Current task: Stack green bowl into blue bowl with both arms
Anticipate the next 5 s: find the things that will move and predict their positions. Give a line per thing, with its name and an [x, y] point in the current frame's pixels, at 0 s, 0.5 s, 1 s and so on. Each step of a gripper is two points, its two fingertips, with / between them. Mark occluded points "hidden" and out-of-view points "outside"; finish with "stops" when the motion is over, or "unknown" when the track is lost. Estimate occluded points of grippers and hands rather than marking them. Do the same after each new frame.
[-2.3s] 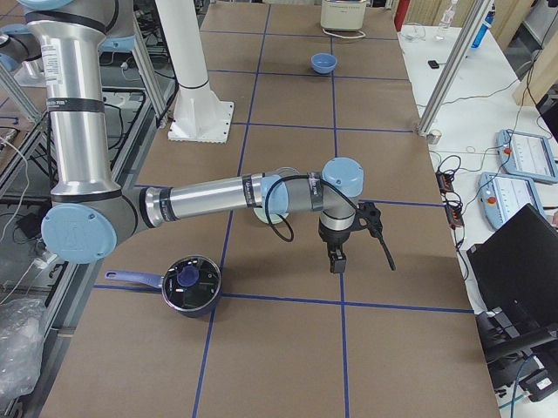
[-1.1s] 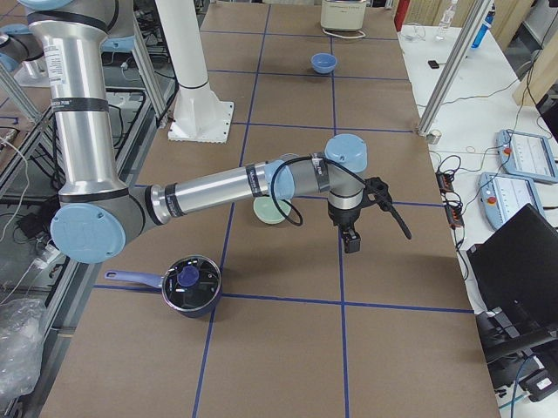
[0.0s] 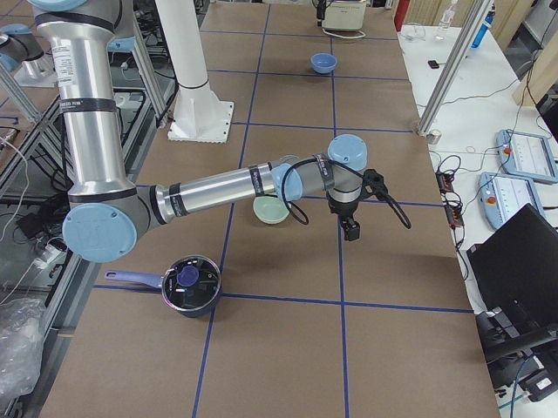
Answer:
blue bowl: [323, 64] [323, 64] [323, 64] [323, 64] [321, 75] [318, 93] [312, 109] [307, 117] [305, 119] stops
robot's left gripper: [318, 23]/[315, 28] [317, 45]/[315, 52] [321, 53]/[320, 59] [320, 58]/[320, 60] [323, 57]/[323, 57] [318, 80]/[318, 80] [305, 105]/[305, 105] [302, 110]/[302, 110] [301, 112]/[301, 113] [301, 111]/[301, 114] [311, 85]/[312, 93]

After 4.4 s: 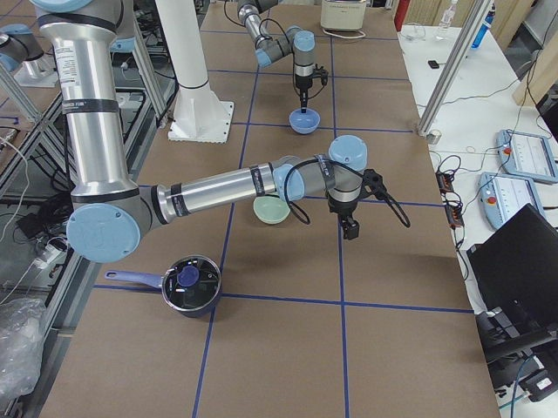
green bowl: [272, 208] [272, 208] [272, 208] [272, 208] [272, 208] [272, 208] [278, 200] [294, 175] [311, 149] [310, 127] [305, 106]
robot's left gripper: [301, 112]/[301, 114] [309, 92]/[309, 101] [322, 54]/[320, 61] [324, 14]/[320, 21] outside outside outside outside outside outside outside
robot's right gripper: [334, 212]/[347, 236] [334, 211]/[347, 236] [324, 206]/[336, 230] [297, 202]/[307, 225] [279, 208]/[286, 229] [273, 216]/[278, 231] [274, 220]/[276, 225] [283, 208]/[284, 209] [310, 165]/[310, 166] [318, 126]/[318, 127] [304, 113]/[303, 114]

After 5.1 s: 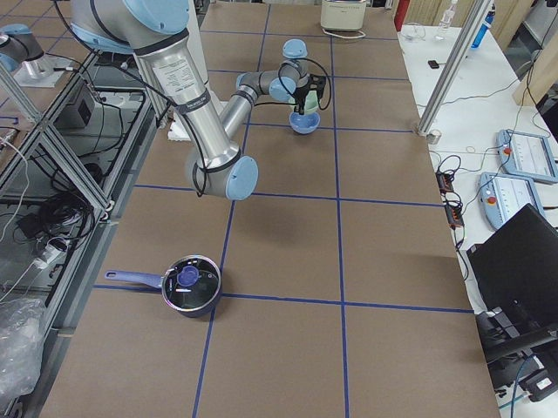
green bowl: [303, 102] [305, 108] [304, 112] [304, 115] stops
robot's right gripper: [302, 113]/[302, 114] [303, 119]/[303, 120] [301, 124]/[301, 124] [301, 126]/[301, 127] [301, 125]/[301, 126] [303, 124]/[303, 125] [303, 125]/[303, 126] [304, 126]/[304, 127] [304, 125]/[303, 130] [308, 114]/[305, 130] [328, 124]/[327, 142]

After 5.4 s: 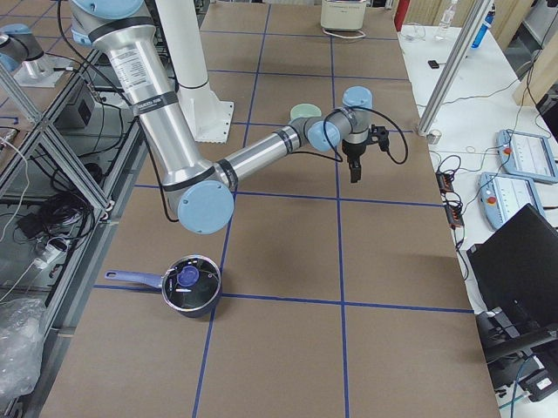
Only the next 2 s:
robot's right gripper: [349, 161]/[352, 180] [346, 223]/[353, 247] [325, 268]/[328, 300] [318, 272]/[319, 304] [316, 273]/[317, 305]

